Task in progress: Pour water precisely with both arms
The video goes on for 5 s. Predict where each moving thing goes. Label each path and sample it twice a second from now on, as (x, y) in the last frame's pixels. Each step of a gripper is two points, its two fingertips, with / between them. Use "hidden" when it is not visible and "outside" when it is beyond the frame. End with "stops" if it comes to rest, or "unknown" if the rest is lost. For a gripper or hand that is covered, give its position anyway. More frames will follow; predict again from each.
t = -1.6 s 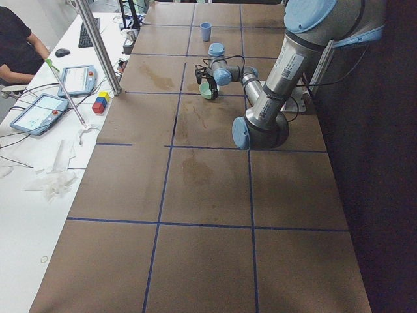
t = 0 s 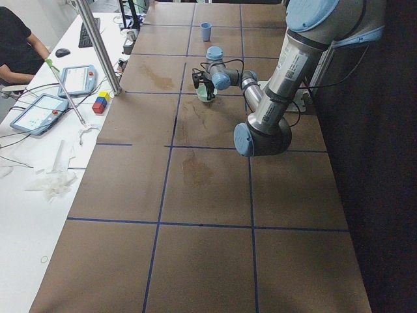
light green bowl: (205, 93) (202, 109) (199, 125) hidden hidden hidden hidden hidden hidden hidden hidden
robot's left gripper: (209, 100)/(209, 99) (205, 110)/(205, 110) (200, 129)/(200, 129) (196, 156)/(196, 155) (195, 179)/(195, 178) (194, 189)/(194, 189) (194, 190)/(194, 190) (194, 193)/(195, 190) (191, 196)/(195, 182) (179, 201)/(184, 182) (181, 222)/(188, 201)

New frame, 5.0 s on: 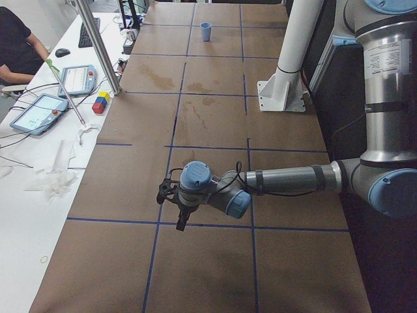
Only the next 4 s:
robot's left gripper: (182, 224)/(189, 203) (190, 221)/(196, 198) (204, 207)/(209, 184) (208, 216)/(212, 192) (207, 212)/(211, 188) (207, 209)/(211, 186) (208, 214)/(212, 190) (209, 219)/(212, 195) (207, 225)/(210, 202)
robot's right gripper: outside outside outside outside outside outside (222, 0)/outside stops

